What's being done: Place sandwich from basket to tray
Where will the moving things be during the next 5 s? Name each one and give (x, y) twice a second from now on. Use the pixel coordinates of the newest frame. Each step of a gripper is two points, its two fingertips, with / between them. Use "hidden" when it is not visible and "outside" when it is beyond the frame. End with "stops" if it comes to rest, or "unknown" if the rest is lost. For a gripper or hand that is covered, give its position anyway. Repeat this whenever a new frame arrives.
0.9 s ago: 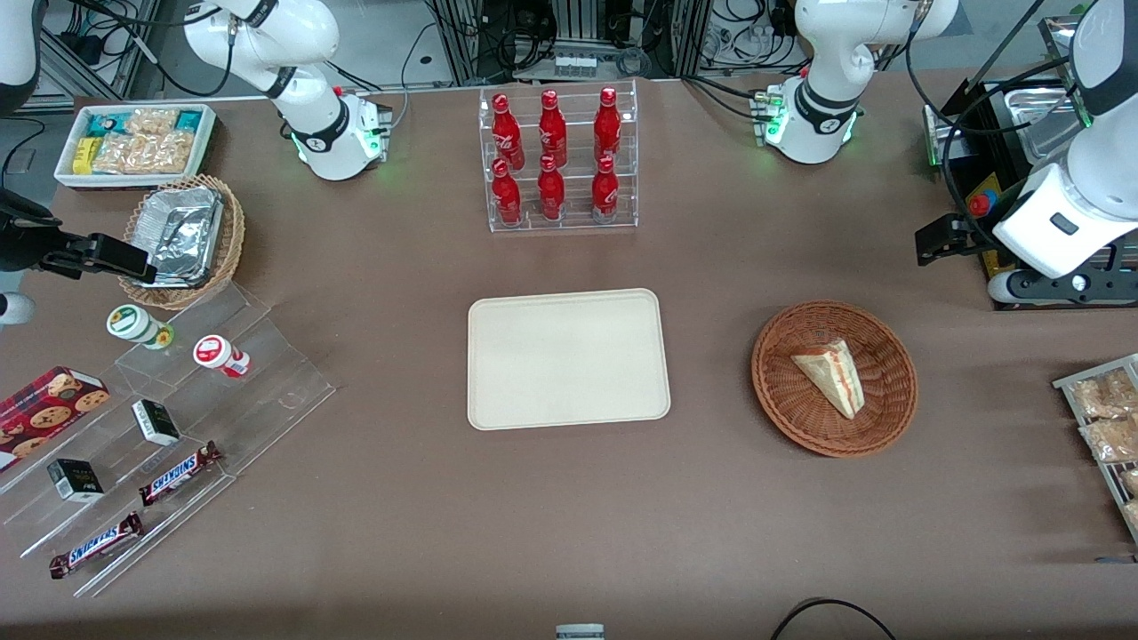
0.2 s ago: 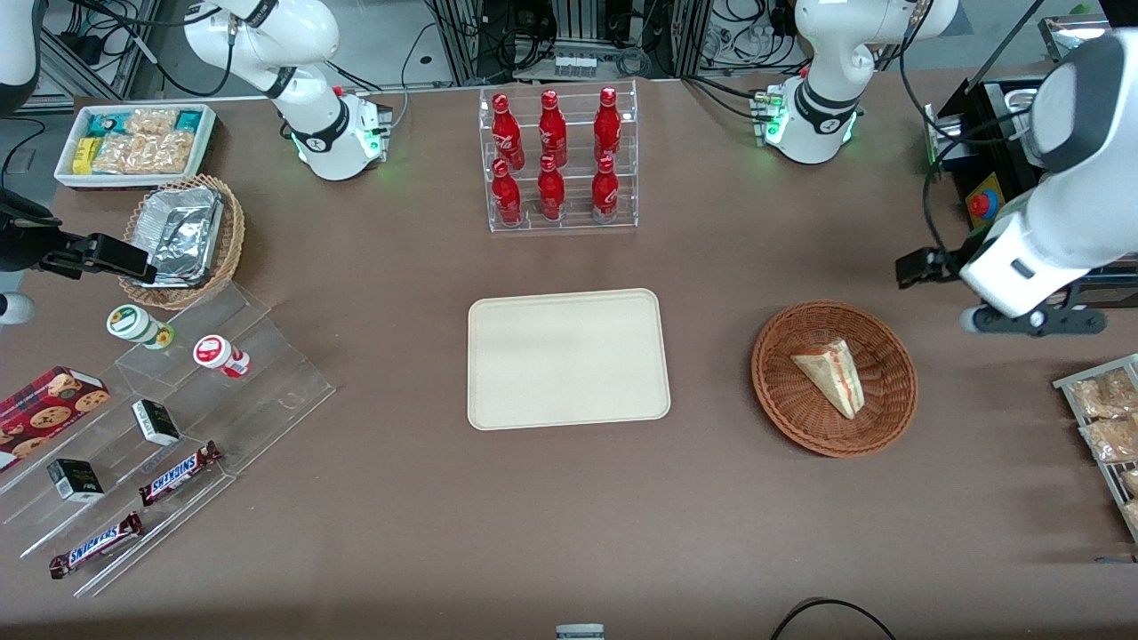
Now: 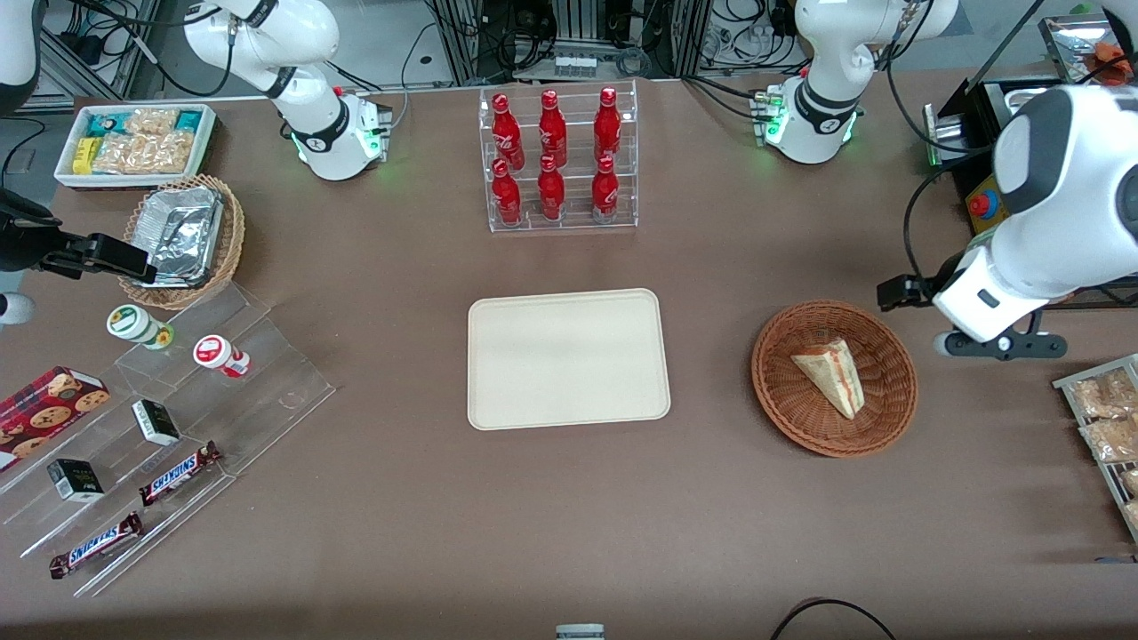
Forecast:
triangular sandwich: (832, 375) (832, 375) (832, 375) (832, 375) (832, 375) (832, 375) (821, 375) (801, 374) (756, 372) (671, 369) (594, 365)
gripper: (886, 305)/(950, 306) (867, 339)/(925, 339) (850, 352)/(901, 341) (836, 371)/(874, 344) (823, 373)/(859, 345) (814, 374)/(849, 347) (823, 367)/(838, 355) (824, 358)/(831, 354) (751, 352)/(760, 351) (651, 350)/(659, 349) (585, 341)/(593, 340)

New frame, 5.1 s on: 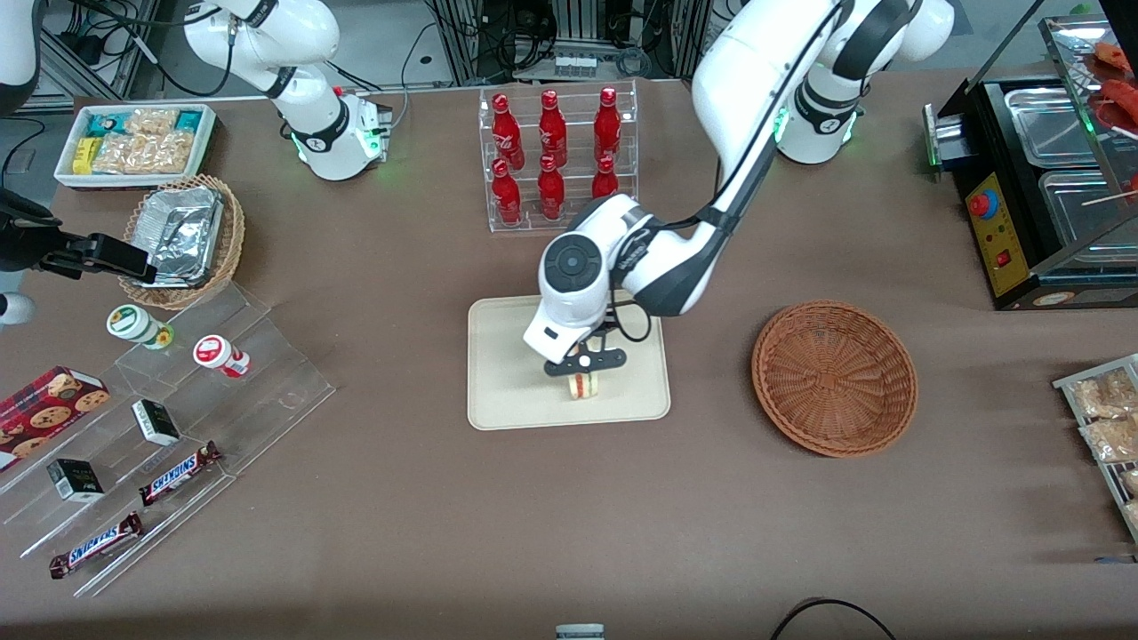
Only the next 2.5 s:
gripper: (575, 339)/(583, 338) (563, 335)/(571, 334) (558, 341)/(571, 338) (537, 343)/(583, 333) (563, 340)/(616, 327) (660, 359)/(718, 351)

